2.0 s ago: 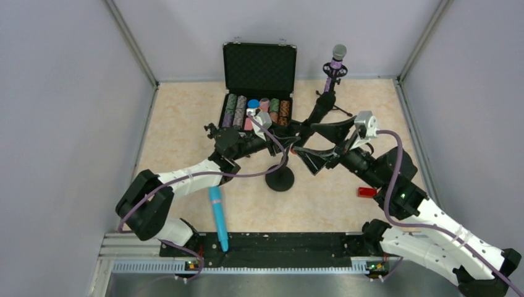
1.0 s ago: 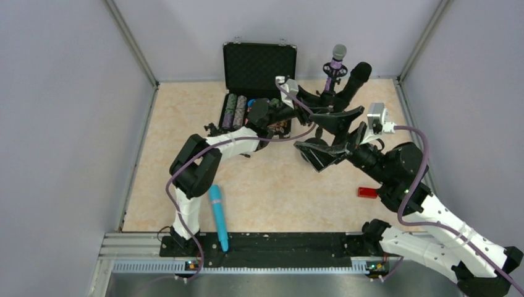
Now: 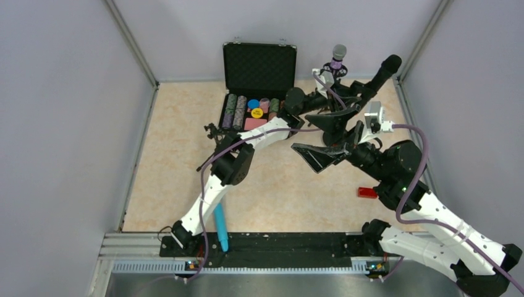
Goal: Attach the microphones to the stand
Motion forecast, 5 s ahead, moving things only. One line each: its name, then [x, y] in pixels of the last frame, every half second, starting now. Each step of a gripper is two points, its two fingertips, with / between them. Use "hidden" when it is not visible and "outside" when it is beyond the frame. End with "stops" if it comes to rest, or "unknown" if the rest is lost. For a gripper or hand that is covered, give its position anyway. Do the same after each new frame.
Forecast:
robot's left gripper: [359, 91]/[361, 96] [358, 91]/[360, 96] [353, 86]/[359, 101] [344, 84]/[354, 104] [329, 95]/[340, 114] [317, 117]/[326, 137] [302, 142]/[310, 160] [272, 156]/[285, 172] [245, 146]/[265, 158] [233, 130]/[256, 140] [207, 111]/[230, 108]
robot's right gripper: [293, 143]/[305, 116] [292, 143]/[304, 116] [293, 143]/[306, 115] [294, 142]/[307, 115] [292, 142]/[304, 115] [291, 143]/[302, 116] [285, 145]/[297, 120] [277, 147]/[288, 124] [280, 138]/[293, 121] [278, 143]/[289, 131] [278, 145]/[291, 136]

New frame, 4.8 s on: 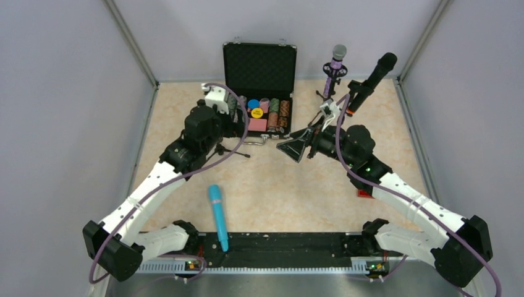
black tripod microphone stand: [219, 147] [219, 147] [219, 147] [222, 148] [225, 149] [232, 151] [241, 155] stops
robot's left gripper: [223, 115]/[248, 119] [191, 118]/[214, 109] [209, 133]/[226, 122] [213, 134]/[227, 125] [216, 133]/[225, 128] [230, 134]/[237, 131] [242, 133]/[248, 131] [242, 133]/[260, 127] [224, 118]/[247, 114] [204, 115]/[228, 114] [199, 116]/[224, 116]
robot's right gripper: [278, 144]/[290, 134] [277, 146]/[291, 137] [277, 148]/[290, 141] [277, 150]/[290, 143] [276, 150]/[290, 143] [276, 150]/[290, 143] [276, 149]/[290, 143] [276, 149]/[290, 143] [271, 152]/[284, 148] [262, 148]/[273, 146] [239, 148]/[248, 151]

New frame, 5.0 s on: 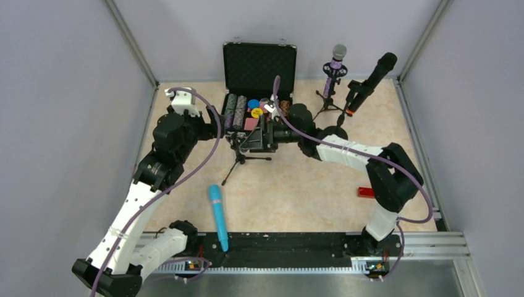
black tripod microphone stand: [241, 155] [241, 155] [242, 155] [243, 156] [246, 157] [251, 162] [259, 174] [264, 179] stops
robot's right gripper: [240, 148]/[249, 151] [231, 144]/[238, 152] [230, 144]/[232, 148] [229, 144]/[230, 146] [233, 146]/[234, 148] [244, 158]/[244, 159] [262, 166]/[262, 168] [262, 169]/[262, 171] [264, 162]/[263, 172] [266, 153]/[265, 165] [264, 138]/[265, 147]

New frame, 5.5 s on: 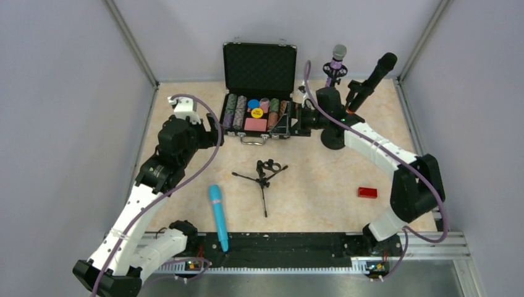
blue microphone: [219, 217] [219, 217] [219, 217] [219, 217] [219, 217] [219, 212] [219, 187] [231, 165] [253, 158] [271, 162] [278, 165]
robot's left gripper: [200, 128]/[223, 127] [209, 141]/[232, 139] [210, 174]/[232, 167] [207, 202]/[229, 192] [209, 206]/[228, 198] [212, 201]/[223, 197] [210, 168]/[222, 163] [227, 145]/[236, 145] [255, 136]/[260, 138] [276, 142]/[279, 145] [281, 146]/[284, 149]
robot's right gripper: [271, 132]/[286, 133] [296, 122]/[318, 118] [312, 137]/[334, 132] [314, 144]/[336, 141] [312, 150]/[333, 147] [309, 149]/[330, 146] [306, 145]/[327, 143] [298, 145]/[315, 138] [290, 151]/[294, 138] [277, 163]/[275, 151] [268, 165]/[265, 158]

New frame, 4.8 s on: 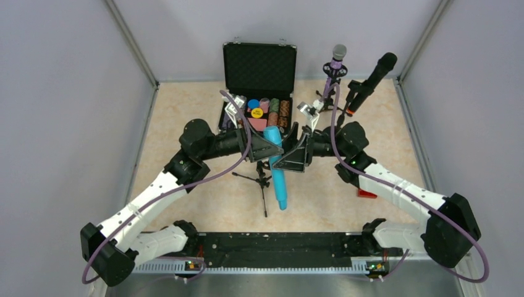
blue microphone: [278, 167] [278, 162] [278, 156] [290, 146] [299, 129] [299, 125] [299, 128] [296, 133] [290, 136] [290, 140] [297, 140]
robot's left gripper: [281, 146]/[283, 149] [281, 144]/[284, 148] [268, 134]/[282, 137] [251, 120]/[271, 122] [269, 125]/[283, 132] [298, 144]/[303, 149] [303, 150]/[304, 151] [296, 155]/[297, 157] [291, 158]/[293, 160] [290, 162]/[291, 165] [289, 155]/[294, 163]
robot's right gripper: [271, 165]/[268, 155] [268, 163]/[265, 159] [265, 155]/[265, 151] [278, 139]/[282, 136] [289, 117]/[294, 116] [288, 113]/[291, 112] [288, 117]/[292, 116] [291, 122]/[295, 120] [283, 129]/[286, 124] [283, 129]/[283, 126] [289, 131]/[289, 127]

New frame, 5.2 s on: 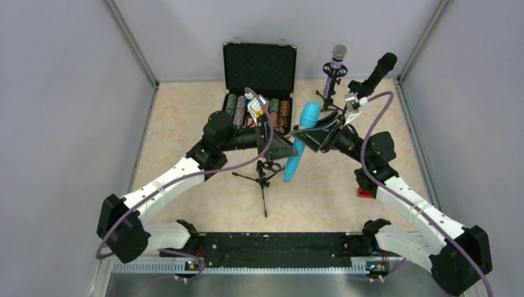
blue microphone: [300, 139] [305, 140] [303, 140] [298, 135] [292, 126] [283, 131] [282, 135] [282, 138] [282, 146] [283, 151] [285, 153]
robot's left gripper: [292, 144]/[298, 151] [272, 105]/[282, 108] [230, 113]/[248, 108] [221, 138]/[241, 136] [223, 137]/[242, 137] stops
robot's right gripper: [293, 130]/[294, 126] [298, 131]/[300, 126] [294, 132]/[297, 127] [293, 124]/[295, 119] [283, 116]/[288, 112] [272, 126]/[278, 120] [272, 128]/[280, 122] [272, 134]/[279, 127] [270, 147]/[276, 138] [272, 152]/[277, 142] [273, 153]/[279, 144]

